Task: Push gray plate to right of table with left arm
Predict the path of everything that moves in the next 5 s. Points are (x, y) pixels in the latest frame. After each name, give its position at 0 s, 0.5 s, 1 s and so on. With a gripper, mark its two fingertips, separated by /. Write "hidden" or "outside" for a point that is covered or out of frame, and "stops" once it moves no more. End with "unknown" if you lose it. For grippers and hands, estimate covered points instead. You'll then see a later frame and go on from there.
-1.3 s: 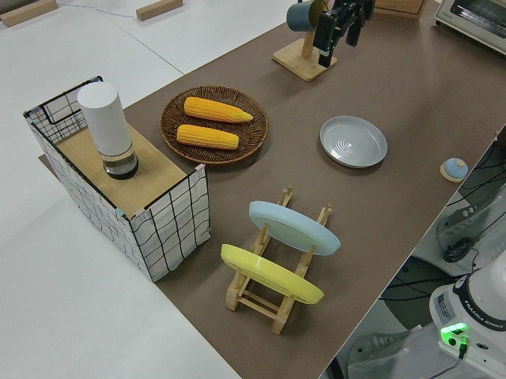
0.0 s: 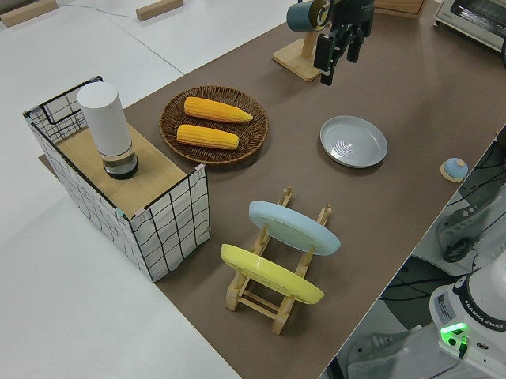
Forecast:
gray plate: (353, 141) (353, 141) (353, 141) (353, 141) (353, 141) (353, 141) (356, 137) (362, 127) (373, 114) (394, 93) (402, 85)
black robot gripper: (326, 84)/(352, 62) (327, 104)/(351, 83) (328, 125)/(351, 104) (330, 144)/(350, 124) (331, 152)/(351, 132) (332, 160)/(351, 140) (337, 160)/(353, 143) (347, 148)/(357, 139) (361, 134)/(365, 129) (383, 112)/(386, 108) (393, 103)/(396, 99)

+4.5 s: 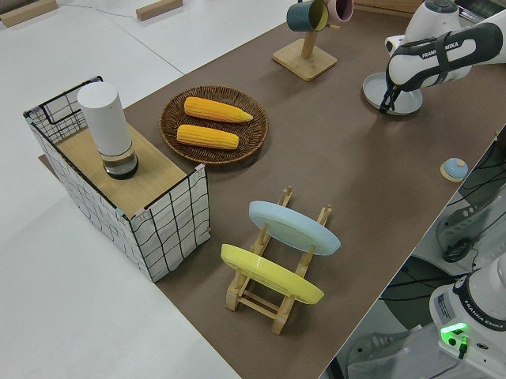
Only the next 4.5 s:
gray plate: (393, 93) (401, 85) (407, 81) (413, 78) (418, 76) stops
black robot gripper: (383, 112)/(386, 108) (392, 104)/(395, 100) (399, 100)/(405, 93) (403, 98)/(414, 88) (408, 97)/(423, 82) (400, 94)/(417, 78) (388, 91)/(405, 74) (369, 84)/(389, 65) (348, 75)/(371, 55) (330, 68)/(357, 49)

